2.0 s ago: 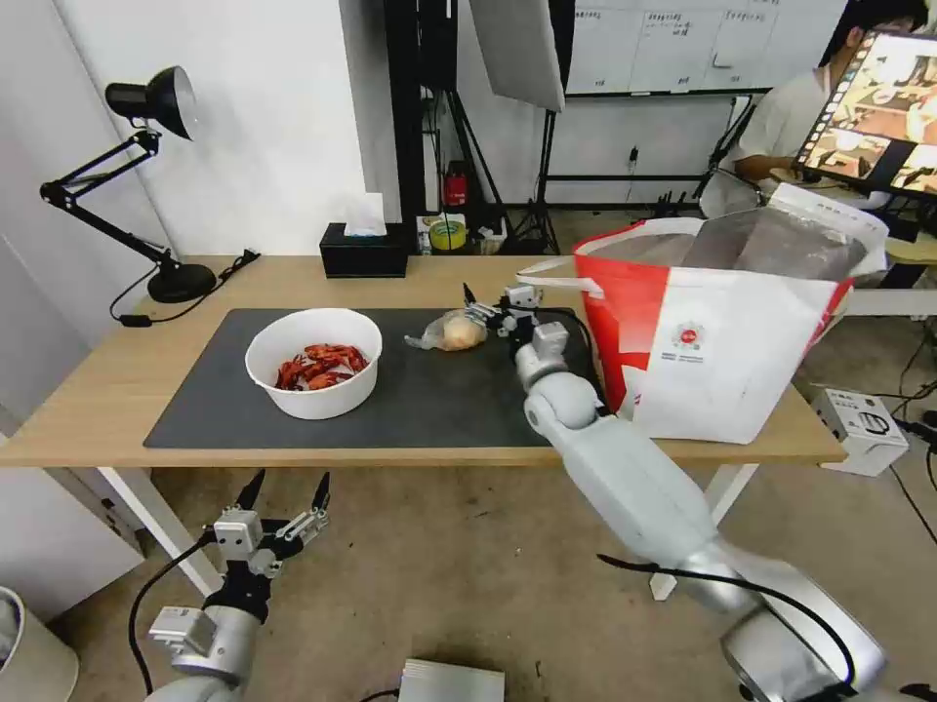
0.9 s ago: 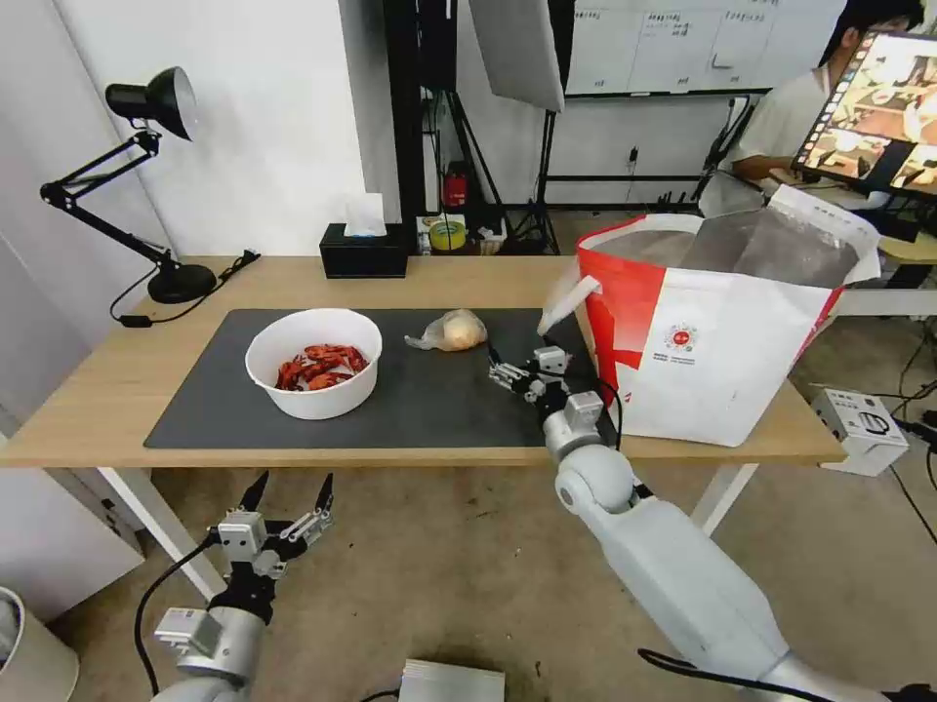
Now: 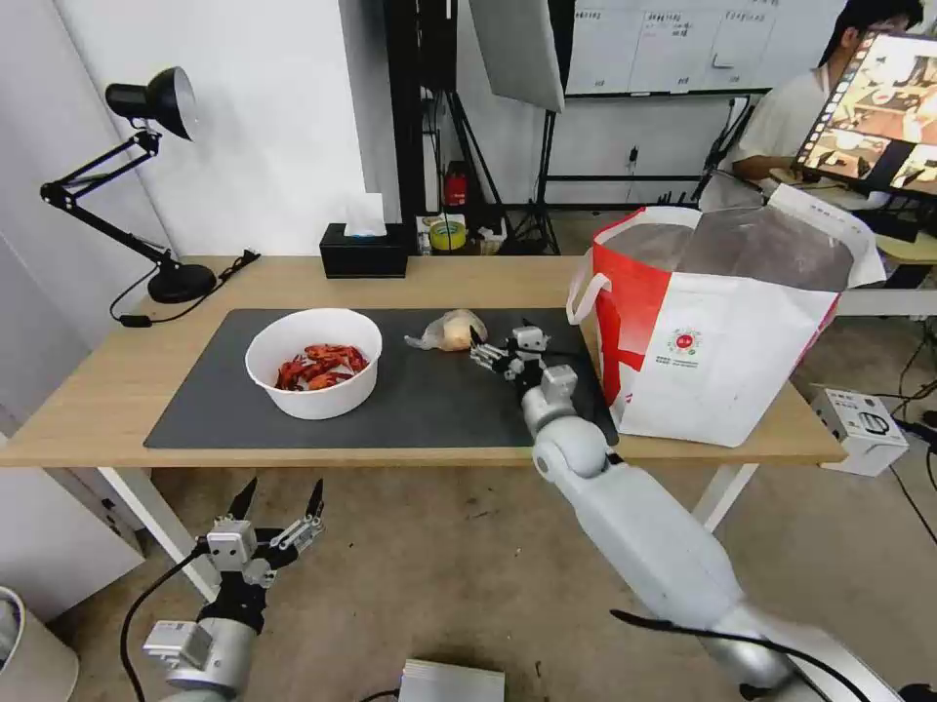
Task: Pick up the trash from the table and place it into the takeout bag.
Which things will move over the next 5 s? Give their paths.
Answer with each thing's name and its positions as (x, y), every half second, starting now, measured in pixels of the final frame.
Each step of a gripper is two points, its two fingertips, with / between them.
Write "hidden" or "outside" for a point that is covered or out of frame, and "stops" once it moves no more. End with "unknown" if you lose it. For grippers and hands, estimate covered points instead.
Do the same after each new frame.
bun in clear plastic wrap: (452, 331) (452, 331) (452, 330) (452, 329) (460, 331) (478, 336) (496, 341) (555, 348) (634, 297) (776, 142) (805, 151)
robot's left gripper: (253, 483)/(321, 483) (255, 484)/(323, 483) (258, 486)/(326, 487) (254, 488)/(322, 488) (262, 485)/(328, 485) (269, 482)/(335, 482) (271, 476)/(338, 477) (283, 476)/(348, 478) (291, 478)/(355, 481) (298, 479)/(362, 482) (310, 471)/(374, 476)
robot's right gripper: (523, 320)/(472, 328) (492, 296)/(443, 303) (480, 313)/(433, 319) (480, 331)/(437, 339) (471, 336)/(452, 339) (475, 336)/(473, 336) (490, 335)/(487, 335) (553, 348)/(551, 349) (621, 302)/(618, 303) (761, 150)/(758, 150) (800, 160)/(796, 160)

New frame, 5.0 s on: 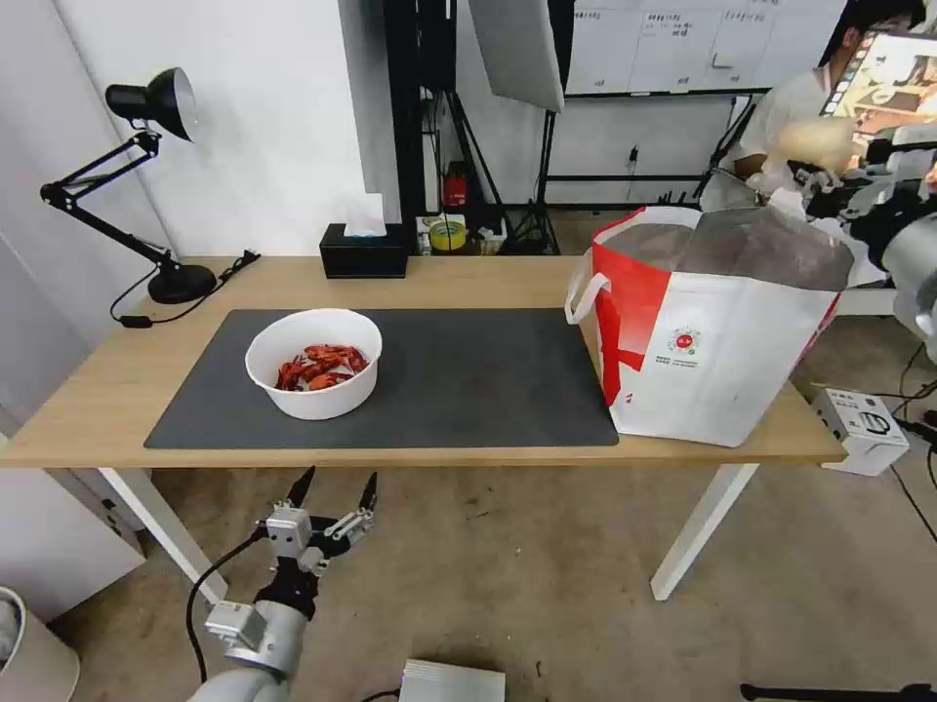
bun in clear plastic wrap: (805, 151) (783, 183) (766, 209) hidden hidden hidden hidden hidden hidden hidden hidden
robot's left gripper: (310, 471)/(374, 476) (329, 473)/(396, 482) (326, 470)/(392, 478) (320, 469)/(386, 476) (314, 468)/(380, 475) (304, 469)/(370, 474) (296, 473)/(362, 479) (296, 476)/(361, 481) (295, 473)/(361, 479) (292, 471)/(358, 472) (301, 471)/(364, 470)
robot's right gripper: (800, 160)/(796, 160) (771, 210)/(769, 210) (779, 222)/(747, 220) (796, 211)/(726, 209) (785, 169)/(706, 175) (719, 186)/(643, 199) (670, 287)/(596, 310) (709, 352)/(631, 364) (722, 431)/(643, 432) (686, 457)/(609, 463) (658, 470)/(586, 480)

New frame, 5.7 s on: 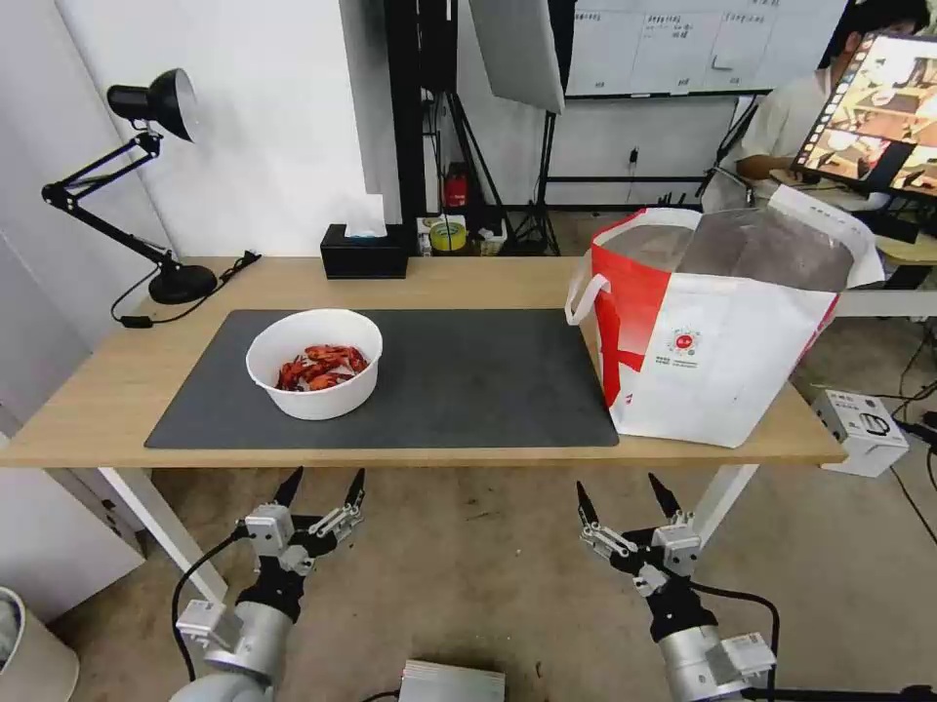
white bowl of crayfish shells: (315, 363) (315, 363) (315, 363) (315, 363) (315, 363) (315, 363) (312, 361) (319, 357) (346, 367) (404, 336) (462, 305)
robot's left gripper: (299, 471)/(363, 472) (245, 390)/(310, 397) (237, 313)/(297, 322) (245, 301)/(300, 312) (259, 323)/(311, 331) (261, 335)/(311, 340) (272, 339)/(301, 343) (282, 344)/(284, 344) (301, 339)/(301, 339) (335, 331)/(335, 331) (403, 280)/(403, 280)

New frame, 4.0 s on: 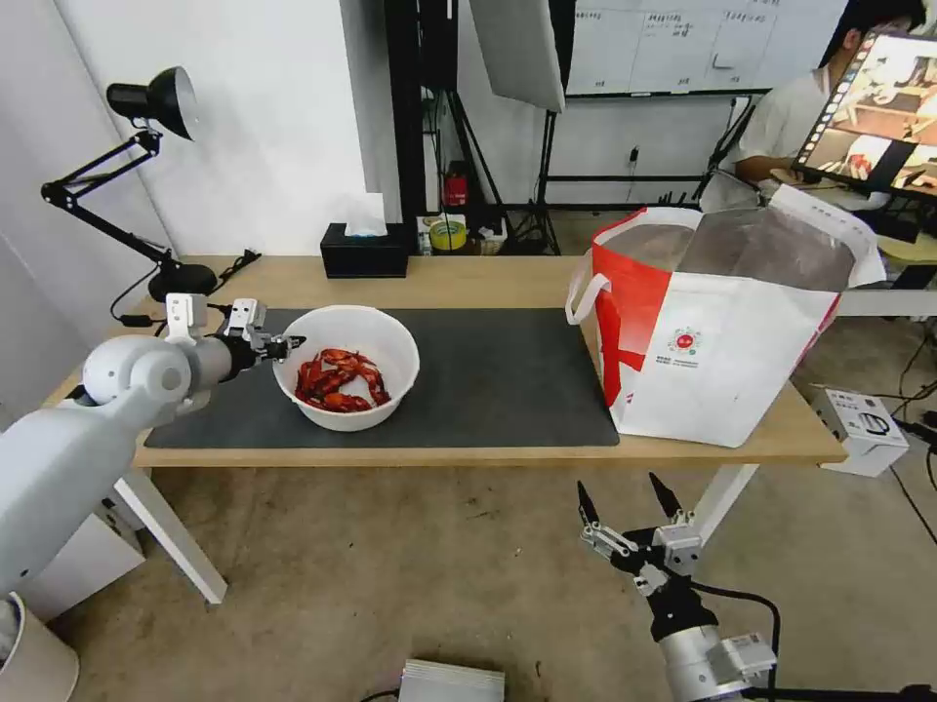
white bowl of crayfish shells: (346, 367) (404, 336) (462, 305) (542, 269) (656, 225) (770, 181) (798, 159) (757, 190) hidden hidden hidden
robot's left gripper: (301, 339)/(301, 339) (335, 331)/(335, 331) (403, 280)/(403, 280) (466, 230)/(466, 230) (590, 166)/(591, 166) (680, 153)/(681, 153) (696, 134)/(696, 134) (671, 161)/(672, 161) (656, 195)/(667, 194) (638, 199)/(691, 192) (627, 184)/(703, 182)

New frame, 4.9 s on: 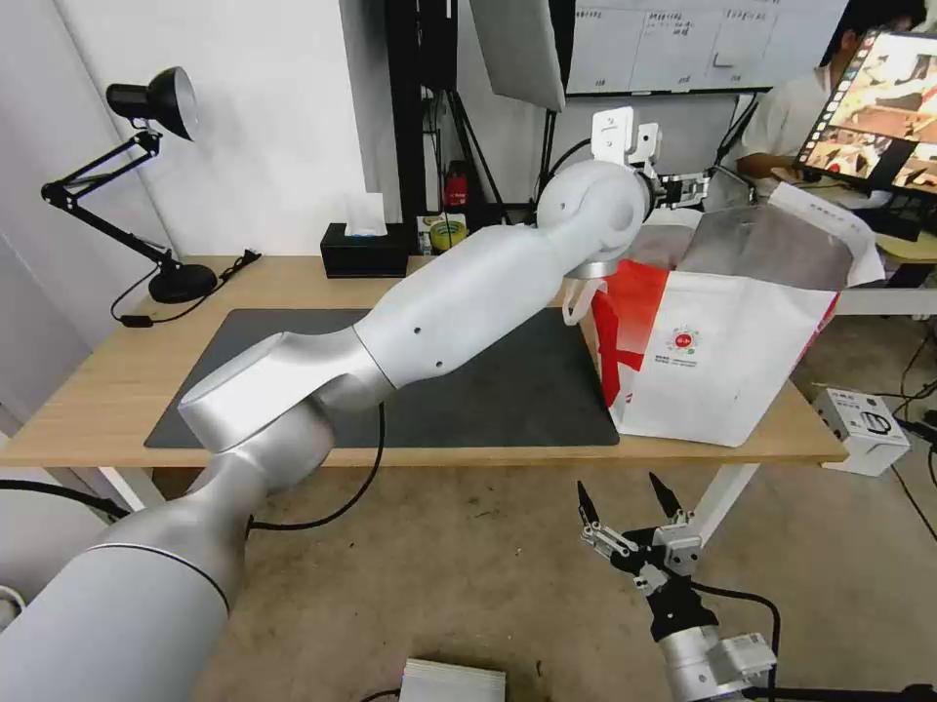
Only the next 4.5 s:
robot's left gripper: (626, 190)/(702, 183) (596, 168)/(657, 195) (550, 190)/(603, 222) (467, 220)/(520, 242) (366, 256)/(424, 269) (293, 324)/(361, 330) (268, 387)/(344, 394) (251, 434)/(328, 436) (247, 457)/(324, 461) (245, 460)/(322, 470)

